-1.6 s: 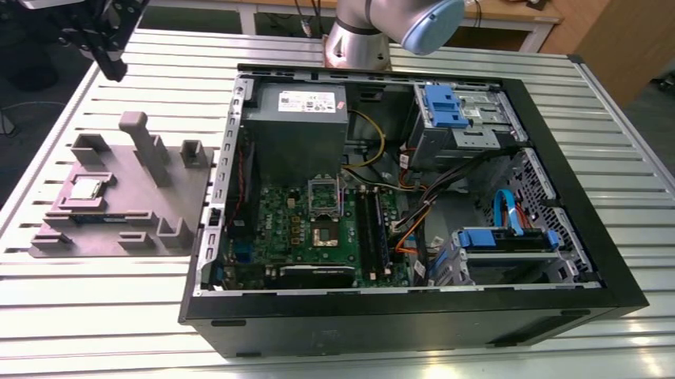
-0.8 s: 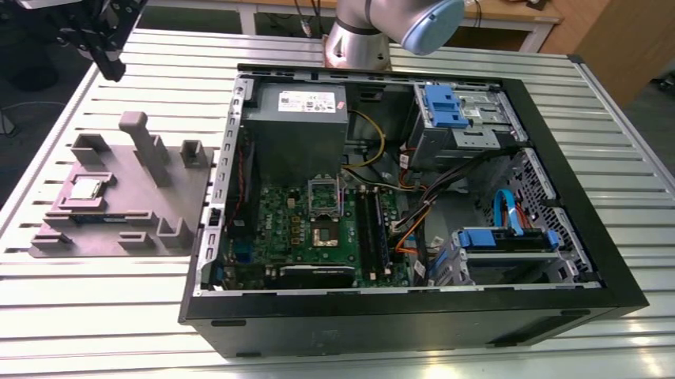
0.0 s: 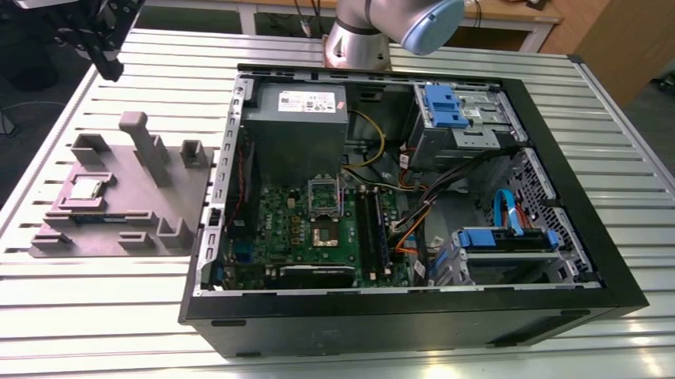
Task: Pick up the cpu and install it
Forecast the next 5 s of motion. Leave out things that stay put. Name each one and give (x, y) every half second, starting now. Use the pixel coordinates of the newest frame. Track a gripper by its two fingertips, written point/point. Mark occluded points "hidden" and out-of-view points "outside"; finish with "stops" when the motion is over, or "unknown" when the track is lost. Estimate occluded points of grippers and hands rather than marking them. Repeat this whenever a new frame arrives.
gripper: (119, 84)/(119, 84) (116, 84)/(116, 84) (112, 84)/(112, 84) (107, 84)/(107, 84) (103, 84)/(103, 84) (101, 84)/(100, 84) (98, 84)/(98, 84) (96, 84)/(96, 84) stops

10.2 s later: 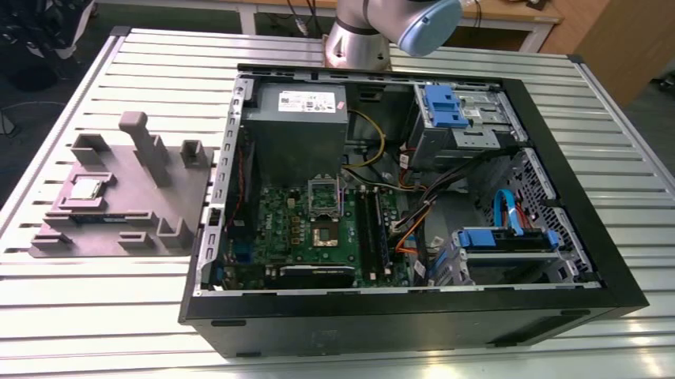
gripper: (78, 84)/(78, 84) (77, 84)/(76, 84) (76, 84)/(75, 84) (75, 84)/(74, 84) (73, 84)/(73, 84) (72, 84)/(72, 84) (68, 84)/(68, 84) (63, 84)/(63, 84) (61, 85)/(61, 85) (54, 85)/(54, 85) (47, 85)/(47, 85)

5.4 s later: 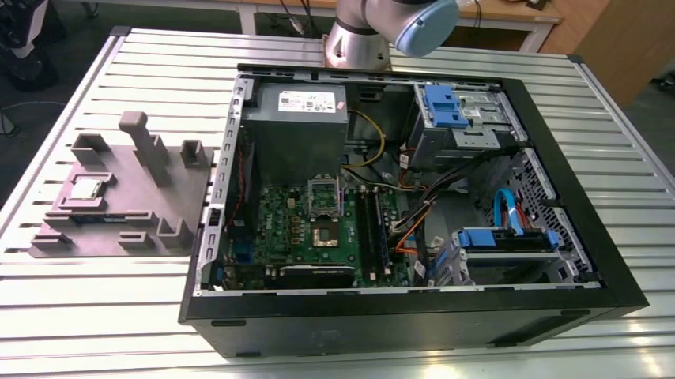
gripper: (40, 85)/(39, 85) (28, 85)/(28, 85) (17, 86)/(17, 86) (16, 86)/(16, 86) (14, 86)/(14, 86) (13, 86)/(13, 86) (12, 86)/(12, 86) (11, 86)/(11, 86) (10, 86)/(10, 86) (9, 86)/(9, 86) (16, 86)/outside

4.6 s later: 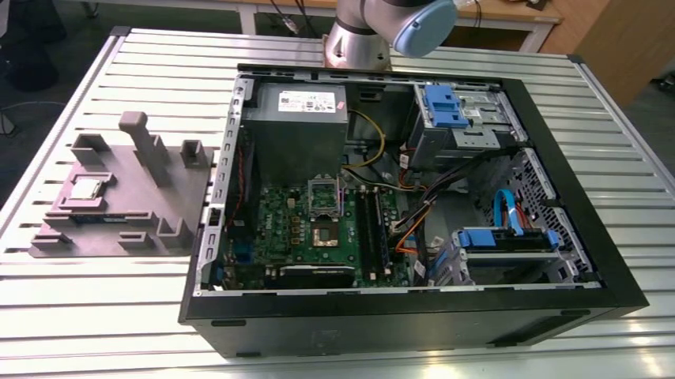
gripper: (9, 86)/(8, 86) (16, 86)/outside (22, 86)/outside (21, 86)/outside (20, 86)/outside (19, 86)/outside (18, 86)/outside stops

